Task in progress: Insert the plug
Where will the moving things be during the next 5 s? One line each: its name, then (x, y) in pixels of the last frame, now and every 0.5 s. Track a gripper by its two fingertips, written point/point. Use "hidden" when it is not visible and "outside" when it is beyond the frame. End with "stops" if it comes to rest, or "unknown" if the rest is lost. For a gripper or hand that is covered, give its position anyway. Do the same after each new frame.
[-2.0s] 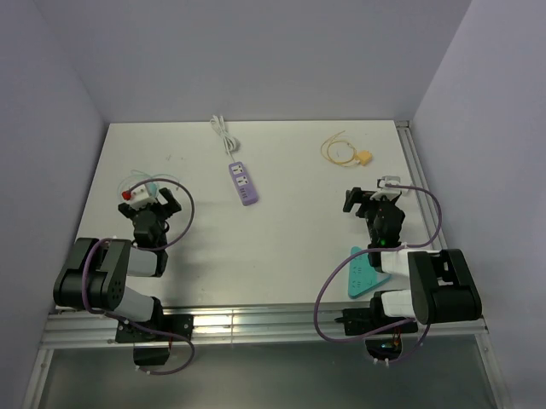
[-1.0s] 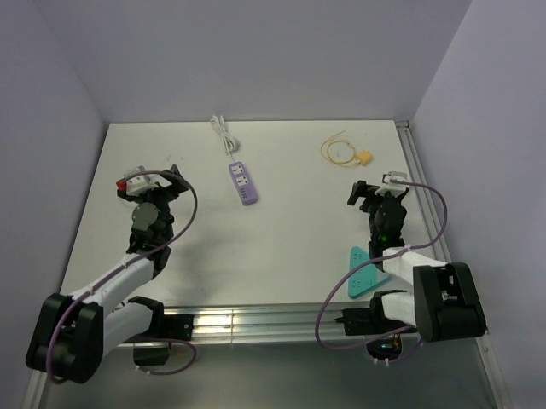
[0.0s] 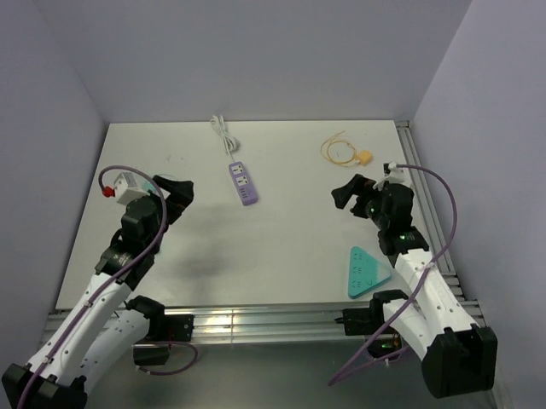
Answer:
teal plug with cable: (149, 190) hidden (149, 190) (149, 190) (149, 190) (156, 192) (188, 196) (238, 207) (229, 227) (242, 214) (234, 229)
robot's left gripper: (171, 200)/(190, 182) (150, 178)/(172, 160) (126, 171)/(149, 154) (120, 186)/(138, 172) (137, 175)/(137, 175) (138, 117)/(138, 117) (147, 72)/(147, 72) (170, 52)/(170, 52) (198, 63)/(198, 63) (199, 61)/(199, 61) (199, 65)/(199, 65)
robot's right gripper: (334, 191)/(357, 197) (326, 203)/(348, 211) (321, 207)/(342, 213) (318, 208)/(338, 213) (319, 210)/(339, 215) (318, 200)/(337, 204) (293, 192)/(312, 192) (269, 205)/(287, 195) (248, 224)/(266, 211) (238, 234)/(258, 216) (242, 234)/(261, 215)

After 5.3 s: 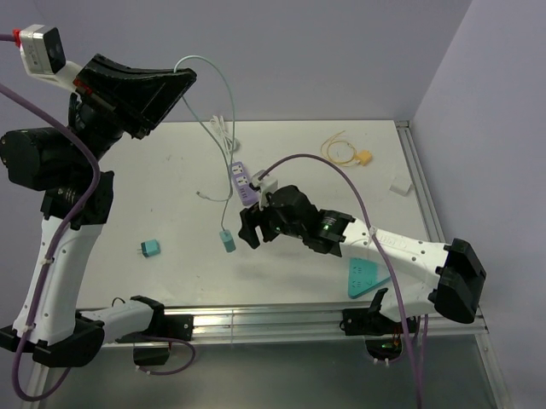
teal plug with cable: (228, 241) (242, 245) hidden hidden hidden (224, 229) hidden hidden hidden (277, 239) (291, 238)
robot's left gripper: (190, 72)/(190, 72) (196, 73)/(196, 73) (206, 73)/(206, 73) (209, 75)/(209, 75) (208, 75)/(208, 75) (209, 76)/(209, 76) (215, 80)/(215, 80) (218, 81)/(218, 81) (221, 83)/(221, 83) (244, 101)/(245, 101) (290, 154)/(294, 154)
robot's right gripper: (239, 234)/(257, 219) (226, 246)/(245, 230) (229, 245)/(249, 229) (224, 240)/(243, 223) (223, 242)/(240, 226) (226, 234)/(233, 228) (233, 240)/(247, 227) (240, 236)/(249, 225) (240, 239)/(246, 231) (248, 234)/(255, 230) (291, 229)/(299, 229)

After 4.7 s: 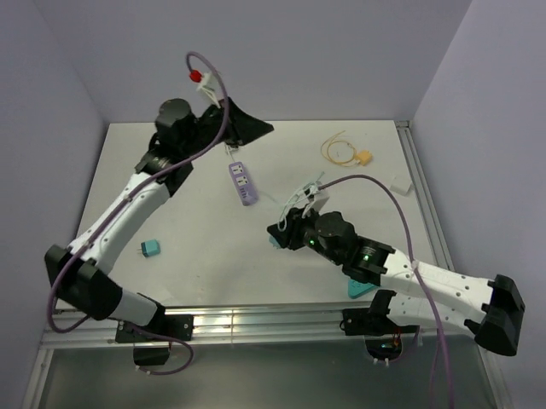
teal plug with cable: (277, 239) (304, 237) (317, 233) (317, 227) (313, 224) (313, 225) (315, 232) (308, 245) (306, 237) (311, 220) (305, 212)
robot's left gripper: (270, 127)/(273, 127) (294, 168)/(300, 167) (281, 166)/(302, 163) (277, 191)/(293, 201) (298, 216)/(320, 239) (300, 218)/(327, 240) (296, 209)/(296, 209) (288, 155)/(288, 155) (274, 182)/(287, 183) (275, 194)/(288, 198) (292, 201)/(294, 208)
robot's right gripper: (269, 227)/(276, 225) (302, 227)/(310, 227) (311, 221)/(320, 223) (315, 209)/(324, 211) (308, 212)/(316, 214) (307, 211)/(315, 214) (307, 219)/(315, 221) (295, 241)/(301, 240) (296, 224)/(303, 225) (305, 205)/(312, 208) (300, 197)/(306, 200)

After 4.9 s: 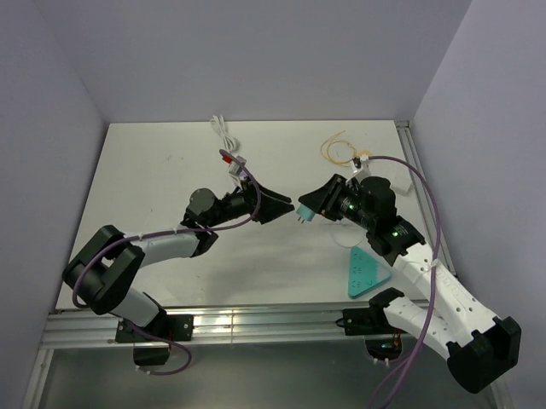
teal plug with cable: (305, 212) (305, 212) (302, 210) (303, 214) (304, 216) (304, 216) (303, 221) (302, 221) (300, 226) (294, 238) (291, 234)
robot's left gripper: (290, 200)/(294, 207) (297, 208)/(298, 214) (304, 218)/(304, 220) (305, 224)/(305, 224) (304, 225)/(304, 225) (303, 226)/(303, 225) (301, 224)/(301, 225) (302, 222)/(302, 223) (299, 225)/(298, 228) (290, 233)/(289, 239) (289, 231)/(288, 236)
robot's right gripper: (300, 198)/(306, 200) (300, 197)/(305, 199) (296, 195)/(301, 196) (296, 199)/(300, 199) (297, 202)/(302, 202) (297, 203)/(302, 202) (296, 207)/(300, 206) (294, 206)/(298, 206) (293, 210)/(301, 208) (291, 229)/(297, 224) (294, 235)/(299, 230)

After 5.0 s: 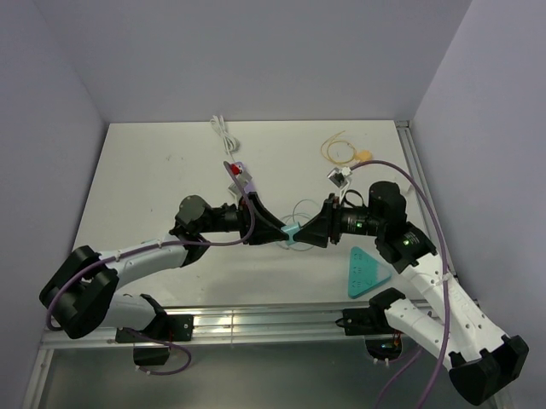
teal plug with cable: (291, 233) (315, 235) (340, 237) hidden (362, 253) (362, 254) (361, 254) (361, 255) (362, 255) (361, 252) (352, 239)
teal triangular power strip: (366, 273) (366, 273) (366, 273) (366, 273) (366, 273) (366, 273) (366, 273) (366, 273) (367, 273) (367, 270) (360, 256)
robot's left gripper: (289, 231)/(288, 236) (289, 226)/(289, 238) (254, 201)/(267, 212) (256, 217)/(269, 226) stops
robot's right gripper: (293, 236)/(298, 230) (294, 234)/(297, 232) (340, 237)/(348, 240) (359, 250)/(368, 254) (361, 249)/(370, 252) (359, 249)/(369, 251) (357, 251)/(366, 253) (357, 252)/(366, 254) (358, 253)/(368, 255) (359, 249)/(368, 252) (349, 235)/(358, 237)

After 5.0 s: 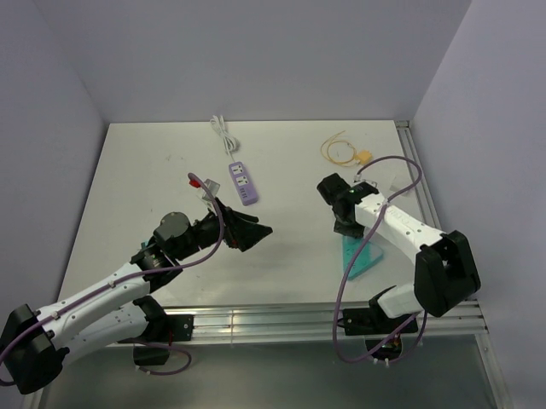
teal plug with cable: (351, 238) (349, 230) hidden hidden (349, 250) (346, 242) (339, 224) (330, 214) (311, 219) (301, 222) (300, 224)
teal triangular power strip: (359, 255) (359, 254) (359, 254) (359, 254) (360, 254) (357, 250) (351, 245) stops
robot's left gripper: (257, 219)/(271, 228) (258, 220)/(272, 228) (258, 220)/(272, 228) (258, 220)/(272, 228) (260, 221)/(273, 228) (260, 220)/(273, 228) (259, 221)/(272, 229) (258, 221)/(272, 229) (264, 223)/(278, 238) (278, 221)/(297, 240) (286, 214)/(304, 232)
robot's right gripper: (348, 234)/(356, 236) (347, 225)/(356, 226) (350, 222)/(360, 221) (341, 228)/(351, 228) (347, 249)/(356, 249) (346, 242)/(355, 244) (334, 218)/(341, 223) (340, 207)/(349, 210) (306, 207)/(313, 211) (299, 212)/(305, 216) (299, 218)/(304, 222)

